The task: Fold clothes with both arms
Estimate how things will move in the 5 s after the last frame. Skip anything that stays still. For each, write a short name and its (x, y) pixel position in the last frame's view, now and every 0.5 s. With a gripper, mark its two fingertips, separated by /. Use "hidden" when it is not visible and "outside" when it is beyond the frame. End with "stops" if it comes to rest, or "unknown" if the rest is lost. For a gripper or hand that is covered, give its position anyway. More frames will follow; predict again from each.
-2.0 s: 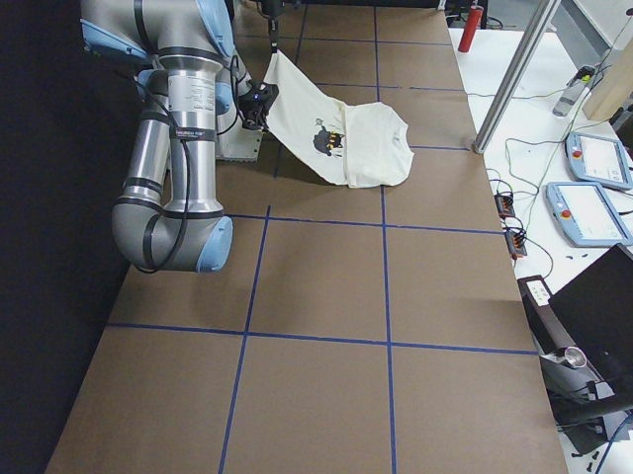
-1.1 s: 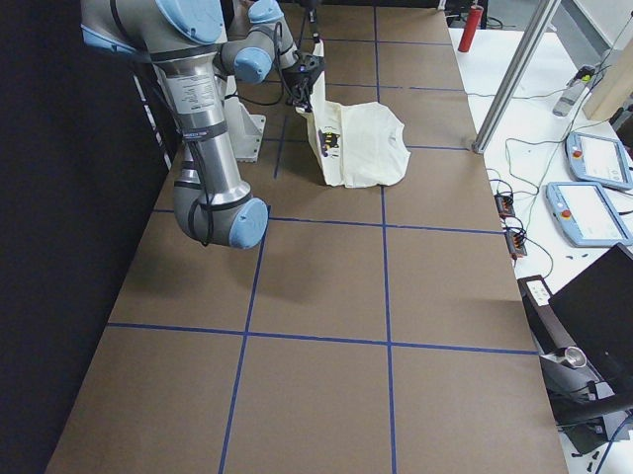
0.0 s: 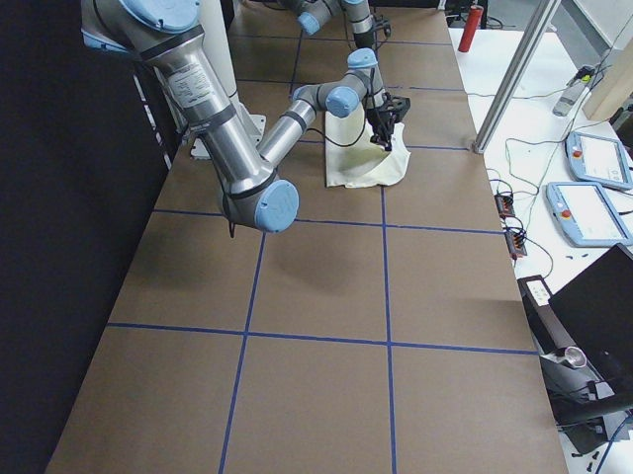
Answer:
cream printed shirt: (365, 145) (365, 144) (366, 144) (366, 143) (366, 143) (366, 143) (366, 143) (368, 140) (373, 129) (382, 123) (392, 119)
robot's left gripper: (373, 74)/(373, 74) (385, 93)/(385, 93) (385, 97)/(385, 98) (378, 84)/(377, 95) (350, 87)/(348, 96) (334, 97)/(333, 103) (329, 102)/(328, 107) (331, 103)/(331, 103) (362, 87)/(362, 88) (411, 85)/(411, 85) (431, 82)/(431, 86)
robot's right gripper: (389, 150)/(389, 151) (398, 172)/(398, 173) (393, 175)/(392, 177) (395, 160)/(391, 174) (393, 155)/(389, 173) (394, 155)/(389, 173) (393, 156)/(389, 174) (394, 156)/(389, 174) (394, 156)/(389, 174) (394, 155)/(389, 173) (393, 148)/(389, 166)

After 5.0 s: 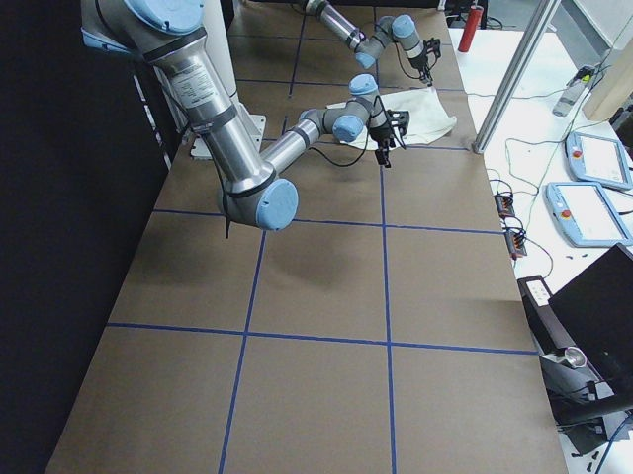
cream printed shirt: (393, 118) (393, 119) (394, 119) (394, 119) (394, 119) (394, 118) (389, 122) (379, 134) (376, 138) stops
robot's left gripper: (431, 81)/(431, 86) (423, 65)/(420, 77) (421, 62)/(417, 74) (421, 62)/(417, 73) (421, 63)/(417, 74) (420, 63)/(417, 74) (420, 64)/(416, 75) (420, 64)/(416, 75) (419, 63)/(415, 73) (415, 64)/(410, 74) (417, 52)/(409, 62)
robot's right gripper: (393, 147)/(389, 166) (396, 130)/(389, 147) (394, 134)/(388, 146) (386, 141)/(383, 150) (384, 144)/(381, 151) (383, 146)/(383, 146) (378, 144)/(378, 145) (356, 156)/(356, 156) (350, 155)/(347, 163) (348, 140)/(350, 155) (354, 124)/(359, 139)

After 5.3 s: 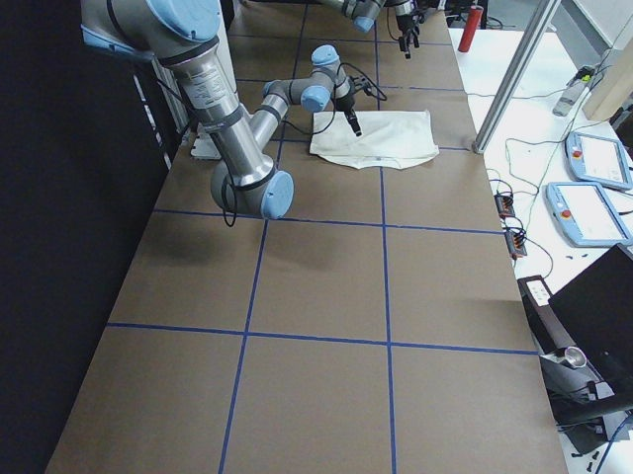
robot's left gripper: (417, 49)/(409, 59) (417, 49)/(409, 59) (417, 49)/(409, 59) (417, 49)/(409, 59) (417, 49)/(409, 59) (417, 49)/(409, 59) (417, 49)/(409, 59) (417, 49)/(409, 59) (417, 49)/(409, 59) (416, 49)/(409, 59) (402, 54)/(398, 62)
robot's right gripper: (353, 121)/(360, 135) (353, 131)/(360, 141) (350, 140)/(357, 147) (347, 139)/(352, 146) (348, 142)/(352, 148) (349, 146)/(353, 152) (352, 147)/(356, 153) (355, 154)/(361, 160) (355, 165)/(361, 171) (358, 154)/(365, 163) (354, 138)/(356, 155)

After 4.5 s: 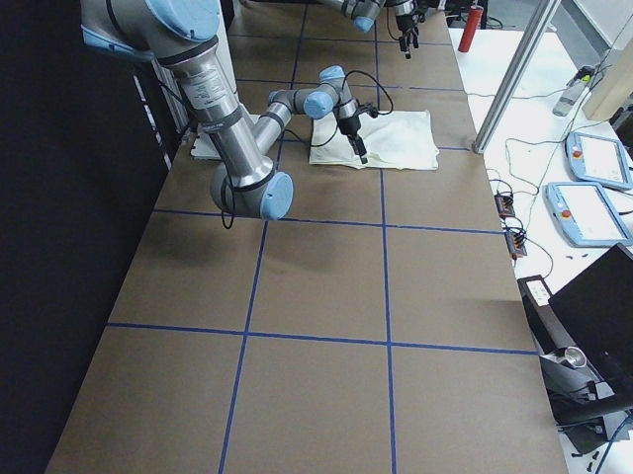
robot's left gripper: (416, 49)/(409, 59) (404, 53)/(400, 61) (369, 70)/(370, 74) (339, 96)/(343, 97) (324, 108)/(327, 110) (320, 110)/(324, 113) (316, 112)/(319, 115) stops
robot's right gripper: (358, 156)/(365, 164) (354, 139)/(357, 156) (350, 121)/(346, 142) (347, 120)/(340, 143) stops

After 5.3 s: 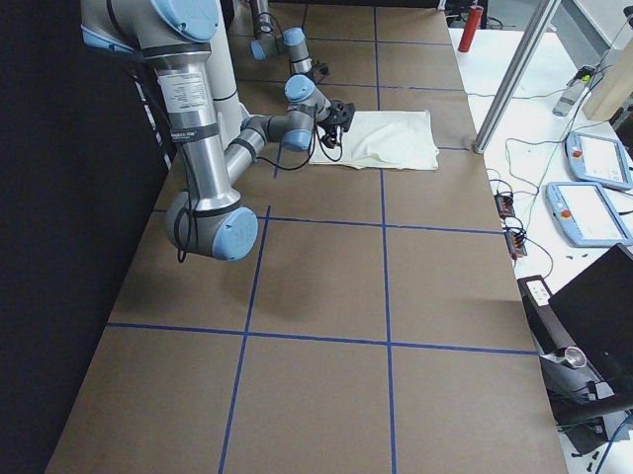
robot's right gripper: (347, 122)/(340, 145) (346, 122)/(338, 145) (333, 127)/(323, 145) (314, 129)/(302, 143) (315, 132)/(302, 145) (320, 133)/(308, 146) (322, 136)/(309, 148) (323, 138)/(310, 150) (325, 139)/(313, 151) stops

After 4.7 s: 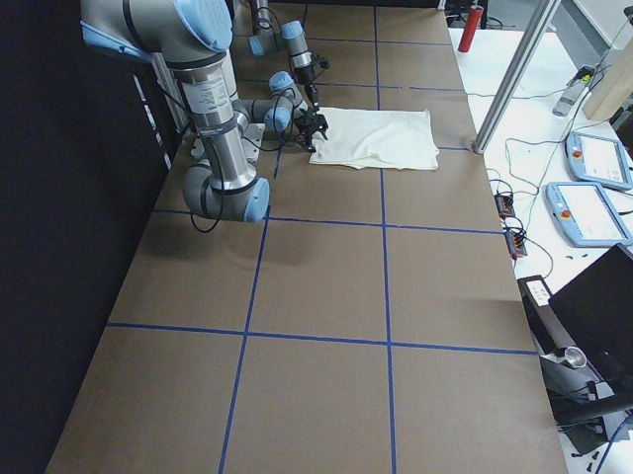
cream printed shirt: (375, 139) (375, 139) (373, 138) (366, 133) (358, 130) (343, 132) (348, 133) (352, 133) (355, 134) stops
robot's left gripper: (318, 112)/(318, 112) (318, 112)/(318, 112) (318, 112)/(318, 112) (316, 108)/(316, 108) (304, 80)/(304, 80) (301, 73)/(301, 73) (321, 76)/(321, 76) (344, 80)/(344, 80) (360, 87)/(360, 87) (369, 96)/(369, 96) (372, 103)/(372, 103)
robot's right gripper: (326, 140)/(315, 151) (326, 142)/(318, 150) (326, 143)/(323, 145) (327, 139)/(326, 139) (314, 113)/(313, 113) (306, 108)/(306, 108) (332, 108)/(331, 109) (358, 116)/(357, 117) (369, 128)/(368, 128) (371, 137)/(370, 137) (373, 144)/(372, 144)

